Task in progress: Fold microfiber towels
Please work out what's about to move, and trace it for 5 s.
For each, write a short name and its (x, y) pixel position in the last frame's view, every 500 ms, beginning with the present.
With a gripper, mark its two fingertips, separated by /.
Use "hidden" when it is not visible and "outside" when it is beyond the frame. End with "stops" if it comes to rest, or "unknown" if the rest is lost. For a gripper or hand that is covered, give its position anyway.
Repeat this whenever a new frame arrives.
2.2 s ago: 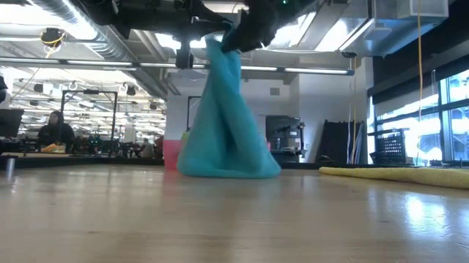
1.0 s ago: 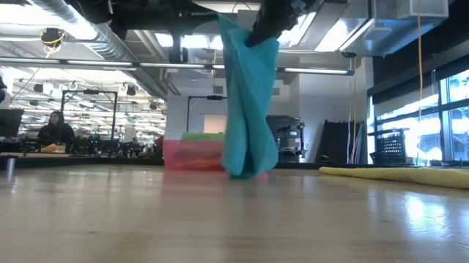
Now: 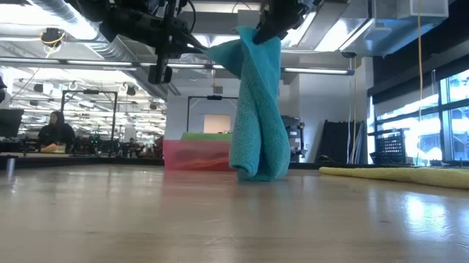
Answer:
teal microfiber towel: (256, 106) (232, 109) (208, 113) (210, 104) (219, 92) (224, 95) (161, 77) (192, 78) (197, 79) (188, 79) (198, 66)
robot's left gripper: (206, 51)/(206, 51) (206, 40)/(206, 40) (212, 16)/(212, 16) (218, 18)/(218, 18) outside outside outside outside outside outside outside
robot's right gripper: (256, 42)/(254, 44) (250, 40)/(250, 41) (232, 27)/(231, 38) (213, 9)/(224, 27) (212, 26)/(226, 39) (222, 42)/(230, 48) (193, 13)/(207, 31) (193, 22)/(211, 37) (200, 29)/(216, 39) (213, 24)/(229, 33) (228, 55)/(244, 59)

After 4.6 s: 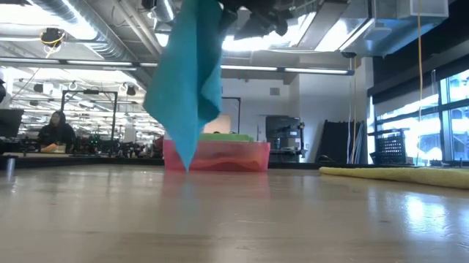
teal microfiber towel: (186, 79) (197, 65) (195, 62) (203, 84) (229, 82) (257, 107) (263, 127) (256, 144) (249, 162) (247, 169) (250, 178)
robot's left gripper: outside outside outside outside (188, 8)/(188, 8) (163, 48)/(163, 48) (148, 98)/(148, 98) (179, 120)/(179, 120) (173, 127)/(173, 127) (158, 140)/(162, 136) (172, 120)/(179, 110)
robot's right gripper: (217, 31)/(232, 39) (232, 60)/(247, 64) (240, 73)/(247, 74) (258, 80)/(258, 80) (275, 51)/(275, 51) (323, 49)/(323, 49) (393, 88)/(393, 89) (357, 134)/(357, 135) (343, 135)/(341, 137) (349, 142)/(343, 145) (379, 108)/(367, 126)

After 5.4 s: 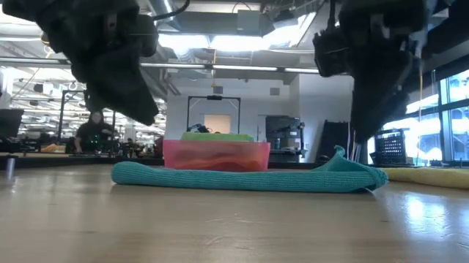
teal microfiber towel: (250, 178) (250, 178) (250, 178) (250, 178) (250, 178) (249, 180) (234, 180) (227, 180) (226, 180) (226, 180) (229, 172)
robot's left gripper: (151, 123)/(155, 116) (160, 142)/(156, 139) (135, 192)/(128, 193) (130, 195)/(124, 196) (136, 193)/(130, 193) (133, 192)/(128, 193) (126, 183)/(119, 184) (107, 160)/(98, 161) (99, 168)/(78, 172) (104, 180)/(85, 185) (105, 170)/(104, 170)
robot's right gripper: (354, 131)/(358, 143) (378, 179)/(388, 187) (406, 191)/(410, 193) (403, 154)/(404, 156) (357, 176)/(374, 183) (408, 191)/(412, 192) (347, 126)/(346, 128) (281, 84)/(281, 88) (274, 81)/(274, 85) (266, 75)/(267, 79) (247, 63)/(248, 71)

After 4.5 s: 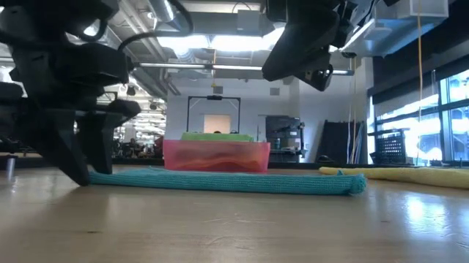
teal microfiber towel: (226, 180) (229, 172) (226, 163) (212, 154) (208, 148) (223, 131) (233, 119) (234, 117) (232, 112) (217, 89) (202, 66)
robot's left gripper: (104, 180)/(85, 185) (105, 170)/(104, 170) (143, 110)/(143, 110) (131, 98)/(131, 98) (144, 72)/(144, 72) (169, 55)/(169, 55) (210, 9)/(210, 9) (209, 6)/(209, 6) (208, 7)/(208, 7) (195, 21)/(194, 14) outside
robot's right gripper: (266, 75)/(267, 79) (247, 63)/(248, 71) (157, 29)/(167, 58) (146, 76)/(161, 89) (151, 73)/(167, 86) (235, 26)/(244, 48) (239, 17)/(252, 38) (198, 12)/(209, 35) (201, 34)/(204, 40) outside outside

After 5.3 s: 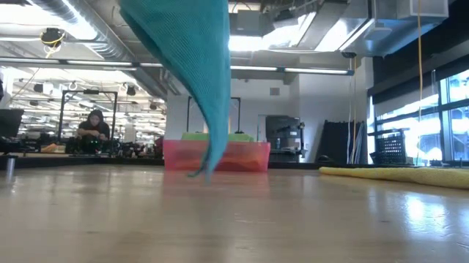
teal microfiber towel: (193, 53) (200, 60) (207, 68) (208, 77) (201, 83) (220, 117) (253, 155) (244, 140) (233, 150) (220, 159) (236, 164)
robot's left gripper: outside outside outside (180, 38)/(180, 38) (173, 48)/(173, 48) (175, 59)/(175, 59) (209, 137)/(209, 137) (209, 110)/(209, 110) (206, 127)/(206, 127) (194, 144)/(194, 143) (197, 145)/(199, 145)
robot's right gripper: outside outside outside (204, 7)/(204, 8) (205, 30)/(205, 31) (245, 60)/(245, 62) (290, 133)/(290, 134) (273, 107)/(272, 107) (264, 139)/(263, 140) (266, 156)/(265, 157) (269, 161)/(268, 162)

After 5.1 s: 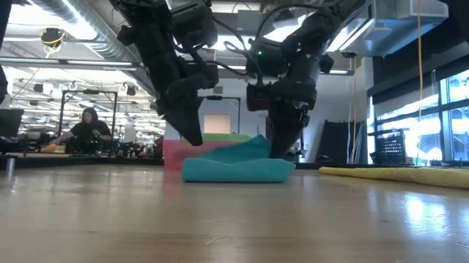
teal microfiber towel: (239, 165) (239, 167) (239, 169) (238, 169) (235, 169) (228, 170) (222, 166) (220, 154) (219, 143) (219, 138) (221, 137)
robot's left gripper: (196, 145)/(199, 145) (193, 145)/(198, 144) (183, 138)/(188, 136) (171, 111)/(177, 107) (165, 99)/(172, 94) (163, 98)/(169, 93) (146, 97)/(152, 91) (142, 88)/(148, 82) (141, 82)/(146, 75) (138, 82)/(143, 75) (155, 84)/(161, 78)
robot's right gripper: (272, 162)/(272, 163) (270, 159)/(274, 164) (257, 146)/(260, 152) (252, 162)/(251, 166) (249, 183)/(254, 188) (260, 194)/(261, 195) (238, 170)/(238, 170) (208, 100)/(208, 100) (224, 128)/(224, 128) (224, 139)/(225, 138) (222, 114)/(226, 113)

